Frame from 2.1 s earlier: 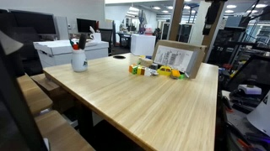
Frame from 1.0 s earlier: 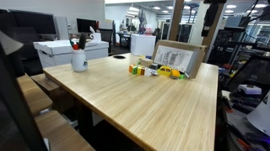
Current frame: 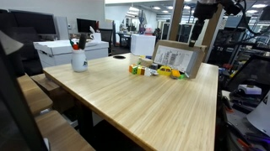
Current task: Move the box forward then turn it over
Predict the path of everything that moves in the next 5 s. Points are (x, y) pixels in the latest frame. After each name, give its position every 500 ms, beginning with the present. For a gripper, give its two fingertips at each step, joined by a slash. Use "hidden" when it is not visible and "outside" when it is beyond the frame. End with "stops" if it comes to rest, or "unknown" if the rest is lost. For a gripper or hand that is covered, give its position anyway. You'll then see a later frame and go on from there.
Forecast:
gripper: (194, 38)/(191, 46) (194, 38)/(189, 46) (196, 36)/(189, 45) (197, 34)/(189, 43) (199, 34)/(189, 42) (198, 36)/(190, 41) (206, 39)/(204, 42) (215, 40)/(215, 43) (216, 44)/(216, 47) (216, 43)/(215, 44) (214, 44)/(212, 47)

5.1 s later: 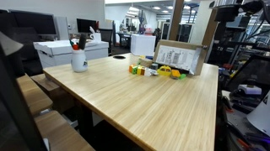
cardboard box with white label: (180, 57) (180, 57) (180, 57) (176, 56) (172, 56) (168, 55) (164, 54) (160, 54) (159, 53) stops
tan wooden block: (146, 62) (146, 62) (146, 62) (144, 62) (142, 62) (141, 62) stops
blue toy: (150, 58) (150, 58) (150, 58) (148, 58) (145, 57) (142, 56) (139, 56) (137, 55) stops
gripper: (216, 47)/(214, 49) (214, 53)/(213, 55) (204, 54)/(202, 57) (198, 56)/(195, 59) (195, 54)/(191, 58) (191, 53)/(187, 55) (187, 53)/(182, 56) (182, 50)/(176, 52) (180, 50)/(173, 52) stops

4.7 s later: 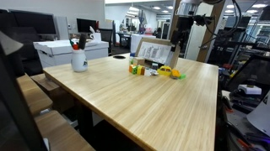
cardboard box with white label: (157, 53) (157, 53) (157, 53) (158, 53) (158, 53) (159, 51) (160, 50) (161, 49) (161, 48) (161, 46) (159, 47)
gripper: (180, 50)/(173, 52) (180, 51)/(173, 53) (179, 52)/(173, 54) (178, 54)/(175, 55) (177, 54)/(177, 54) (177, 52)/(177, 52) (181, 47)/(181, 46) (183, 44)/(183, 44) (184, 41)/(184, 41) (182, 37)/(182, 37) (180, 36)/(180, 35)

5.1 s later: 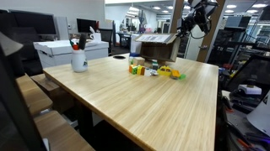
cardboard box with white label: (158, 47) (155, 48) (154, 48) (154, 49) (154, 51) (154, 51) (154, 51) (154, 51) (154, 51) (160, 51) (166, 52)
gripper: (178, 37)/(178, 36) (173, 40)/(173, 40) (171, 40)/(171, 40) (171, 43)/(168, 38) (173, 45)/(167, 35) (175, 43)/(167, 34) (171, 34)/(163, 25) (161, 35)/(156, 31) (158, 41)/(157, 41) (164, 45)/(164, 45) (174, 48)/(174, 48)

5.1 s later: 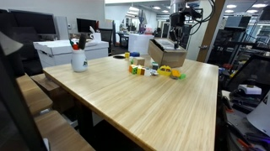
cardboard box with white label: (167, 52) (168, 52) (169, 52) (170, 53) (174, 54) (178, 55) (182, 56) stops
gripper: (176, 49)/(176, 49) (180, 50)/(180, 50) (183, 50)/(183, 50) (188, 50)/(188, 50) (193, 50)/(192, 50) (195, 50)/(195, 50) (201, 50)/(201, 50) (208, 49)/(208, 49) (196, 42)/(194, 43) (179, 36)/(173, 38) (169, 37)/(163, 39)

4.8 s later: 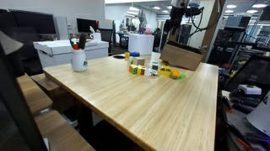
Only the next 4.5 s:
cardboard box with white label: (182, 56) (182, 56) (182, 55) (188, 56) (197, 57) (201, 60) (201, 60) (201, 60) (202, 61) (208, 61)
gripper: (172, 35)/(165, 38) (167, 40)/(162, 42) (164, 43)/(163, 43) (170, 43)/(170, 43) (177, 46)/(177, 46) (181, 47)/(181, 48) (173, 47)/(173, 47) (174, 49)/(173, 49) (179, 50)/(179, 50) (185, 50)/(185, 50)

